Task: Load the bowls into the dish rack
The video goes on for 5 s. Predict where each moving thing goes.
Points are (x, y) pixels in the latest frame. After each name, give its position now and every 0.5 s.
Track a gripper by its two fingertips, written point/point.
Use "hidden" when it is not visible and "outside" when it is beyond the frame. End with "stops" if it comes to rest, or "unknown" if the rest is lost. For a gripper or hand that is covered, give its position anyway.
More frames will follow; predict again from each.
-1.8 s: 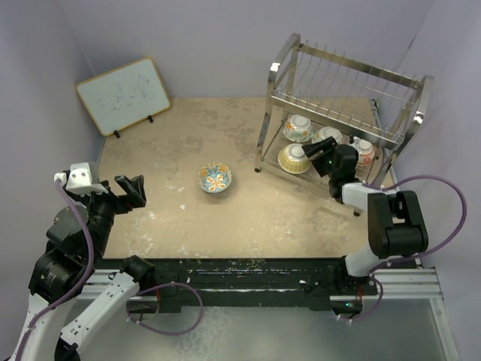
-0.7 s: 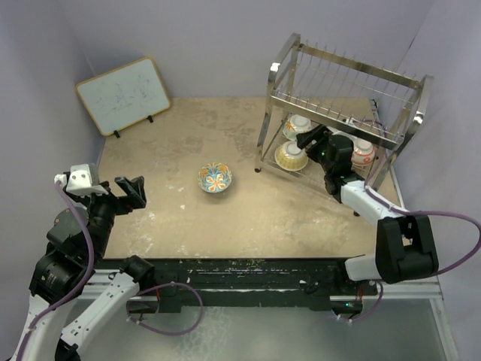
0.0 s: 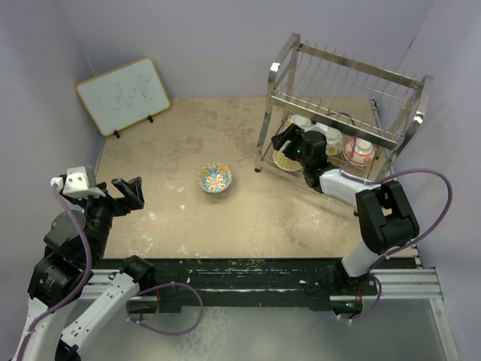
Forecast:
yellow checked bowl: (289, 157) (291, 158) (292, 159) (292, 159) (303, 162) (319, 166) (334, 173) (337, 175) stops
robot's right gripper: (273, 138)/(287, 145) (294, 146)/(310, 156) (285, 150)/(304, 157) (273, 137)/(291, 143) (264, 142)/(281, 148) (281, 153)/(296, 162) (306, 157)/(321, 169) (294, 158)/(311, 166) (283, 161)/(301, 168) (241, 166)/(260, 163) (195, 177)/(210, 165)

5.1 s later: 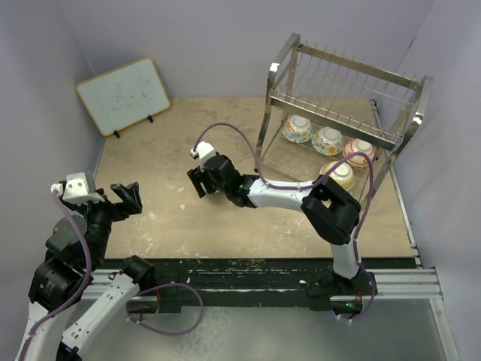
blue and orange floral bowl: hidden (215, 178) (221, 176) (225, 185) (243, 190) (256, 175) (272, 158) (280, 151) (282, 150) (283, 148) (279, 147)
robot's right gripper: (195, 184)/(210, 173) (201, 190)/(213, 180) (207, 185)/(208, 184) (210, 190)/(211, 190) (236, 190)/(236, 190) (252, 172)/(252, 172) (273, 153)/(274, 153) (284, 144)/(284, 144) (286, 139)/(287, 140) (295, 138)/(296, 141) (305, 139)/(309, 145)

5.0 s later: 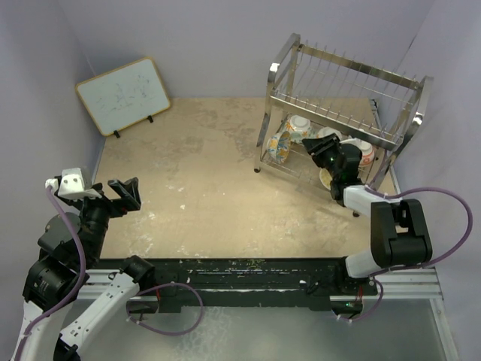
blue and orange floral bowl: (279, 147) (278, 147) (278, 148) (277, 149) (278, 149) (284, 150) (290, 151) (298, 156) stops
robot's left gripper: (102, 182)/(135, 178) (103, 182)/(136, 178) (104, 182)/(137, 178) (103, 182)/(136, 179) (102, 183)/(136, 179) (102, 183)/(135, 179) (103, 183)/(136, 179) (103, 183)/(136, 179) (105, 183)/(138, 179) (119, 178)/(151, 177) (133, 176)/(164, 176)
robot's right gripper: (304, 140)/(309, 146) (285, 137)/(291, 143) (278, 133)/(284, 138) (278, 136)/(280, 137) (283, 141)/(283, 141) (294, 143)/(294, 143) (304, 149)/(304, 149) (310, 158)/(310, 158) (310, 156)/(311, 157) (272, 165)/(277, 167) (244, 180)/(267, 177)

